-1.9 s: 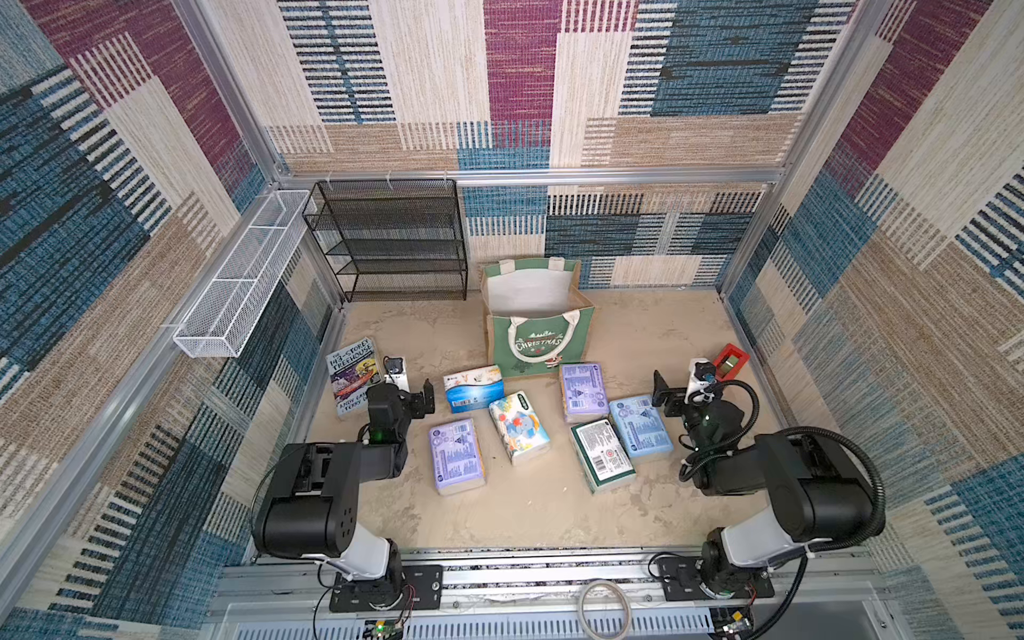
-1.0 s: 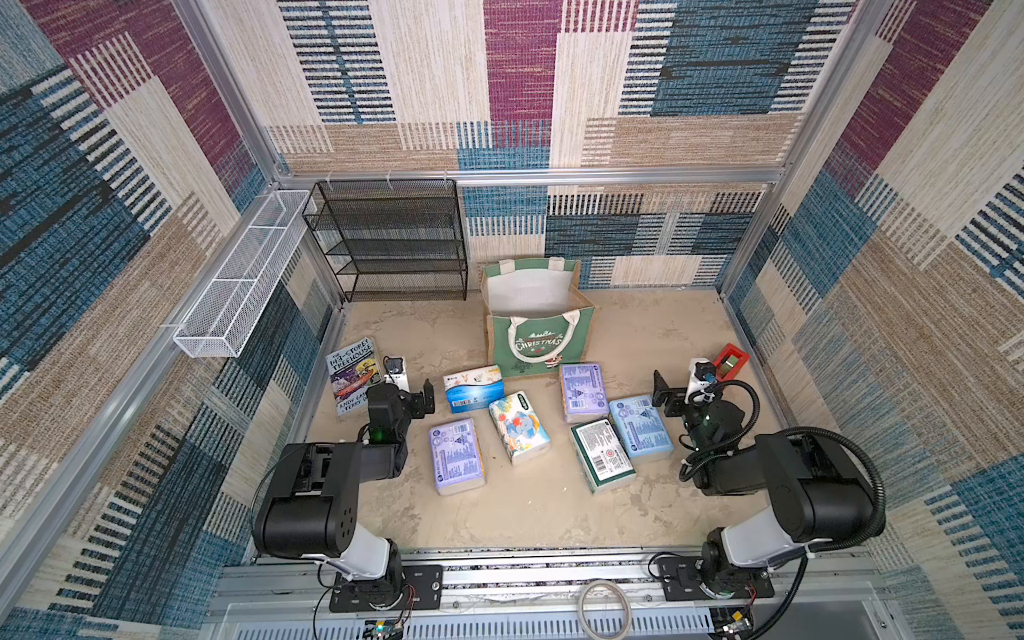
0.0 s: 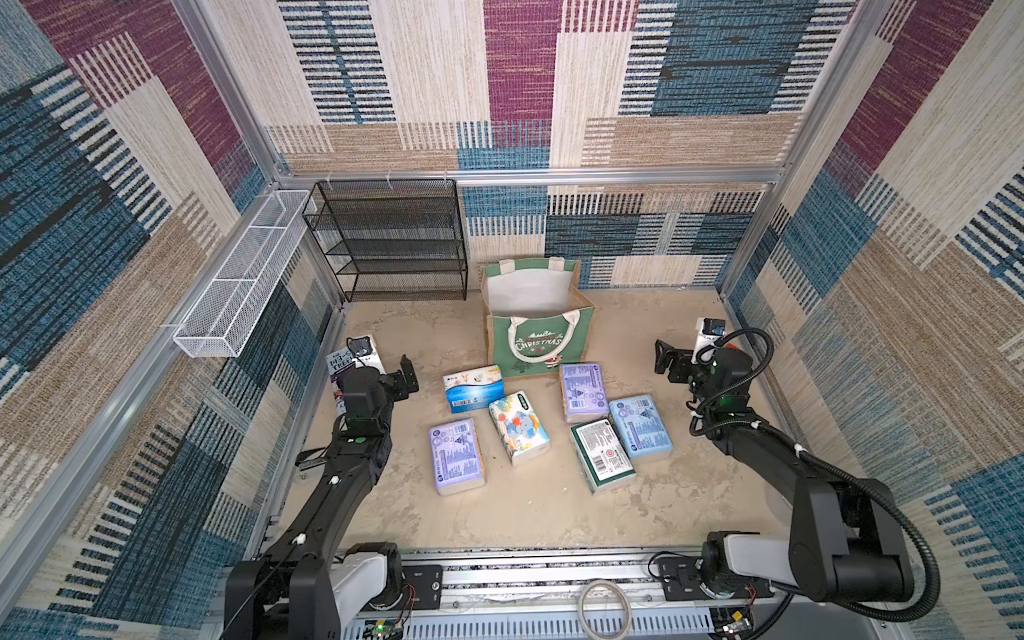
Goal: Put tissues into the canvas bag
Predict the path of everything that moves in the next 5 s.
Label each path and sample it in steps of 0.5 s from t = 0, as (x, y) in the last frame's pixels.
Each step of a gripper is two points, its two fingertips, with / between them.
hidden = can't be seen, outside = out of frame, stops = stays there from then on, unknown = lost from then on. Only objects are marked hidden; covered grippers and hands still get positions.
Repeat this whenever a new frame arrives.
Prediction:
robot's left gripper: (360, 368)/(404, 358) (394, 370)/(440, 365) (454, 372)/(500, 379) (521, 406)/(564, 422) (539, 440)/(576, 453) (533, 460)/(568, 469) (545, 466)/(571, 471) (555, 465)/(577, 467) (558, 460)/(579, 460) (551, 463)/(571, 462) (551, 464)/(569, 462)
robot's right gripper: (658, 342)/(697, 345) (645, 372)/(680, 377) (632, 393)/(665, 399) (629, 415)/(653, 425) (609, 447)/(632, 455) (592, 461)/(613, 468) (580, 464)/(605, 471) (587, 456)/(612, 466) (588, 454)/(612, 465) (586, 455)/(608, 466) (584, 454)/(603, 465)

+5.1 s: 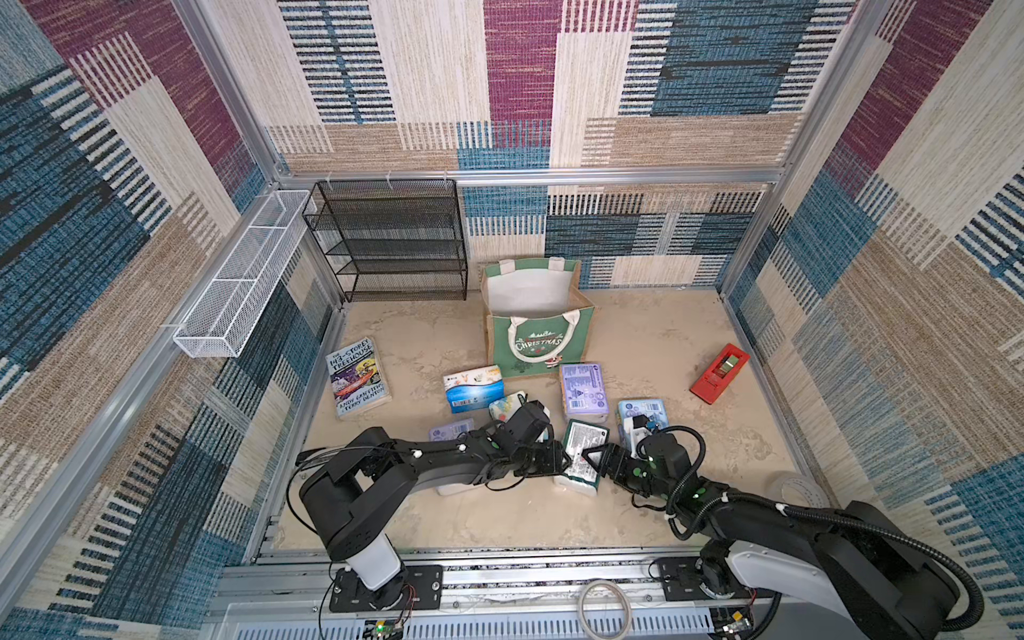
green and white tissue pack: (584, 454) (573, 448) (570, 448) (570, 448) (571, 434) (575, 392) (566, 342) (544, 296) (522, 274) (513, 287) (512, 299)
robot's left gripper: (551, 464)/(569, 463) (549, 465)/(567, 462) (549, 464)/(567, 461) (550, 464)/(567, 461) (537, 444)/(560, 442) (487, 412)/(515, 406) (458, 409)/(486, 399) (450, 415)/(480, 406) (443, 424)/(473, 414) (434, 427)/(464, 415) (430, 430)/(460, 417)
robot's right gripper: (583, 454)/(601, 465) (579, 441)/(590, 448) (573, 441)/(585, 446) (571, 445)/(581, 447) (575, 430)/(585, 432) (584, 387)/(593, 390) (574, 333)/(581, 337) (551, 283)/(557, 289) (527, 260)/(533, 267) (517, 278)/(523, 285) (515, 296)/(522, 302)

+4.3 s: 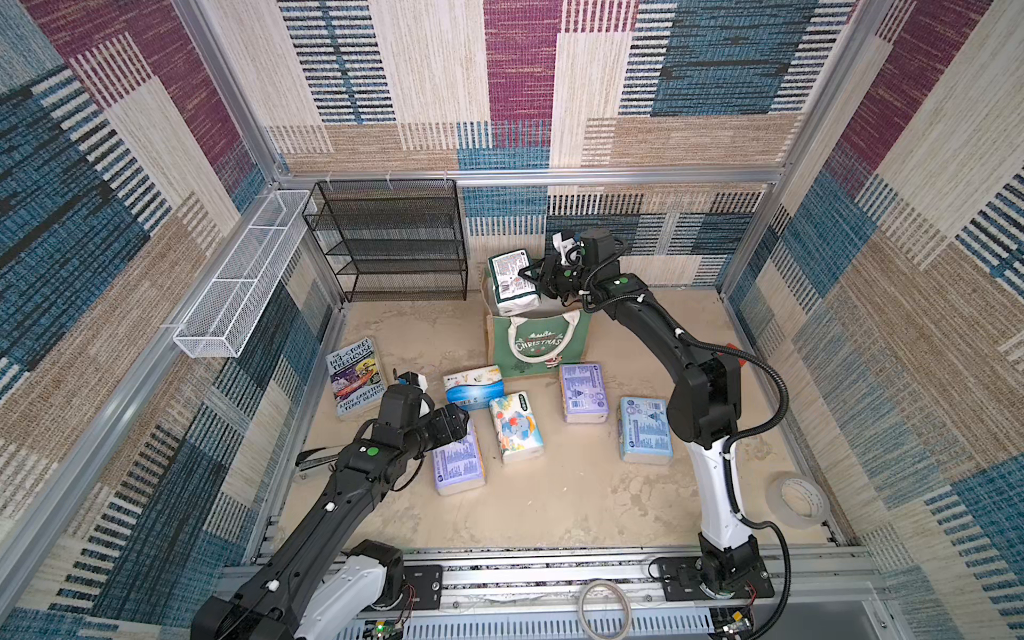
green and white tissue pack: (514, 282) (513, 294) (511, 306) (510, 318) hidden hidden hidden hidden hidden hidden hidden
robot's left gripper: (437, 426)/(467, 415) (431, 430)/(461, 417) (430, 431)/(459, 417) (429, 433)/(459, 419) (426, 434)/(456, 420) (424, 434)/(453, 418) (424, 430)/(452, 416) (439, 435)/(465, 423) (465, 438)/(492, 429) (487, 429)/(512, 421) (503, 429)/(526, 422)
robot's right gripper: (520, 271)/(526, 278) (516, 291)/(522, 298) (512, 302)/(520, 308) (513, 315)/(523, 320) (511, 315)/(527, 324) (507, 301)/(531, 314) (508, 271)/(534, 284) (521, 277)/(548, 281) (555, 320)/(584, 316) (576, 380)/(597, 377) (567, 414)/(585, 413)

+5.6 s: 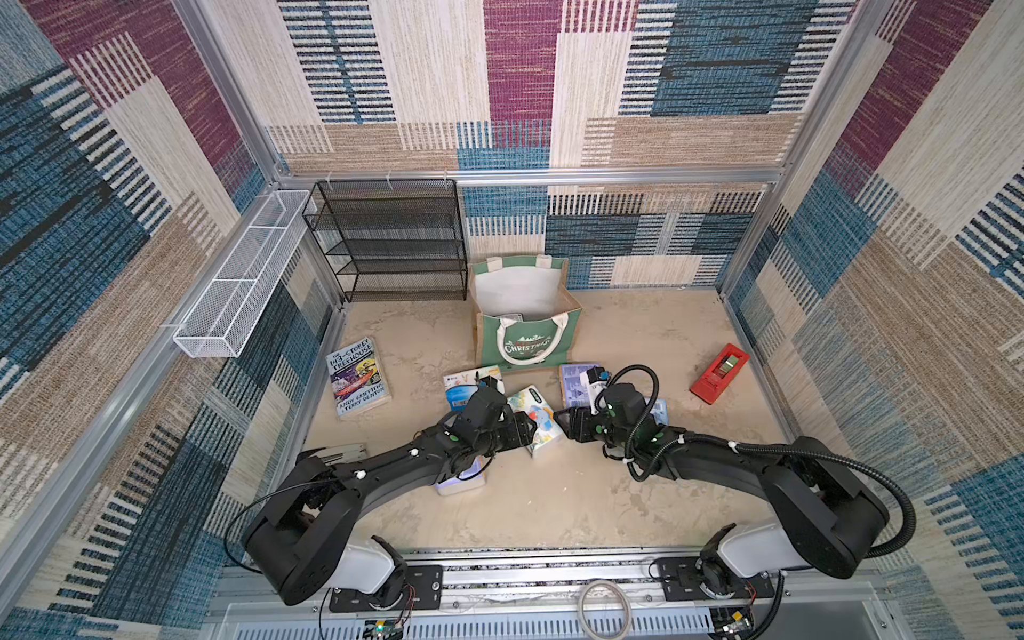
multicolored tissue pack: (533, 419) (533, 419) (539, 422) (542, 424) (542, 424) (544, 424) (546, 424) (546, 423) (546, 417) (544, 407) (541, 400)
robot's left gripper: (511, 432)/(536, 426) (508, 435)/(531, 425) (518, 433)/(539, 423) (523, 434)/(542, 424) (512, 437)/(532, 425) (517, 437)/(536, 425) (527, 436)/(543, 424) (533, 433)/(546, 423) (537, 425)/(545, 418) (534, 419)/(542, 413) (530, 408)/(538, 402)
robot's right gripper: (554, 416)/(572, 414) (546, 417)/(561, 415) (549, 421)/(561, 419) (558, 432)/(569, 430) (550, 419)/(564, 418) (552, 421)/(565, 421) (555, 422)/(567, 423) (554, 423)/(566, 424) (552, 416)/(569, 417) (556, 386)/(588, 385) (573, 326)/(605, 323)

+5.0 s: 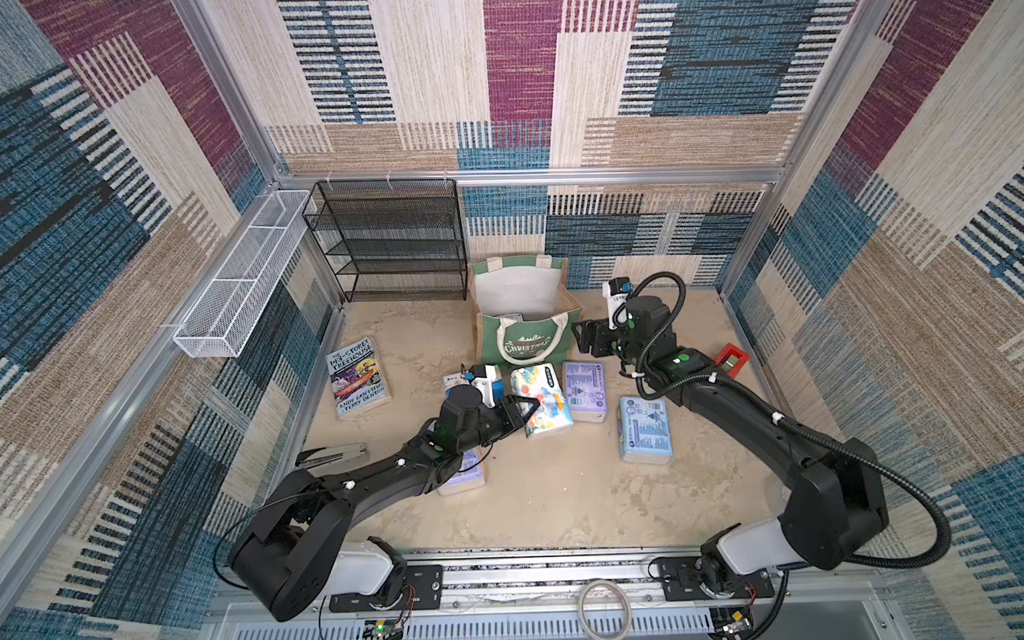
multicolored tissue pack: (541, 400) (527, 372) (519, 345) (527, 320) (536, 294) (540, 276) (539, 270) (538, 275) (534, 283) (537, 288) (540, 293)
robot's left gripper: (530, 408)/(538, 402) (517, 388)/(527, 382) (504, 352)/(514, 345) (509, 308)/(521, 301) (525, 285)/(537, 280) (531, 283)/(543, 278) (526, 274)/(537, 268) (525, 278)/(536, 273) (522, 285)/(532, 279) (522, 292)/(533, 286) (531, 300)/(541, 294)
robot's right gripper: (573, 326)/(605, 323) (562, 284)/(584, 278) (560, 283)/(573, 279) (564, 288)/(570, 286) (565, 290)/(568, 290) (571, 291)/(575, 290) (570, 295)/(577, 293) (562, 289)/(575, 285) (564, 291)/(565, 291) (562, 296)/(563, 295) (561, 302)/(562, 302)

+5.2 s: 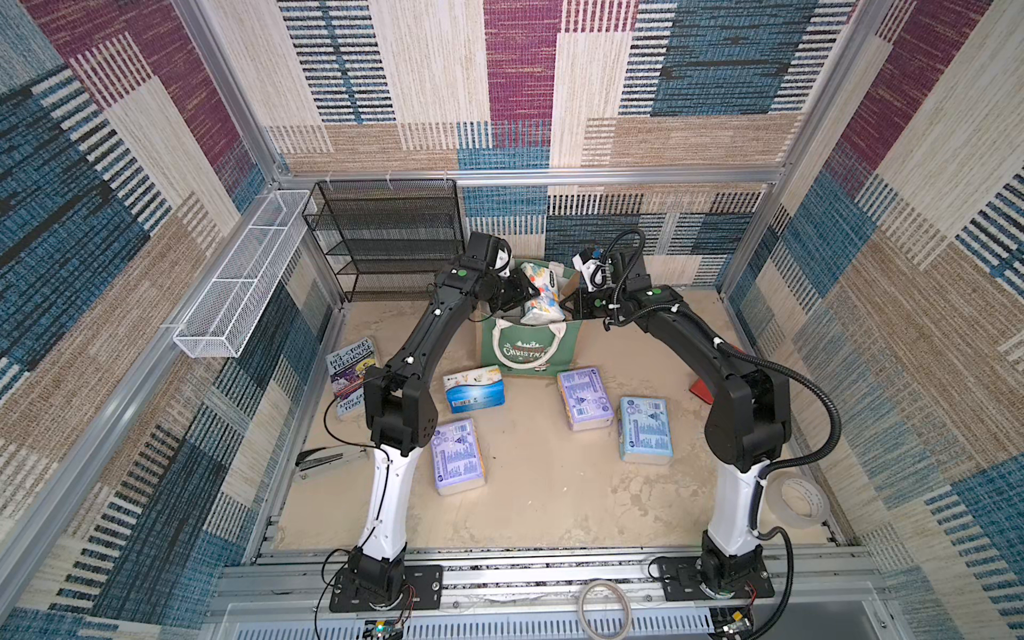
multicolored tissue pack: (541, 294) (540, 307) (536, 320) (529, 326) (529, 326) (528, 326) (528, 326) hidden hidden (528, 326) (528, 326)
robot's left gripper: (529, 298)/(540, 292) (539, 313)/(550, 308) (539, 334)/(551, 330) (523, 344)/(540, 339) (511, 342)/(540, 334) (518, 323)/(551, 311) (526, 301)/(562, 292) (526, 323)/(566, 320) (545, 372)/(585, 375) (575, 421)/(609, 424) (602, 436)/(623, 437)
robot's right gripper: (560, 304)/(561, 304) (560, 307)/(561, 307) (559, 307)/(560, 307) (562, 305)/(563, 305) (565, 303)/(568, 303) (562, 299)/(578, 298) (570, 290)/(601, 287) (616, 332)/(654, 330) (649, 385)/(686, 394) (648, 405)/(677, 420) (641, 418)/(661, 434)

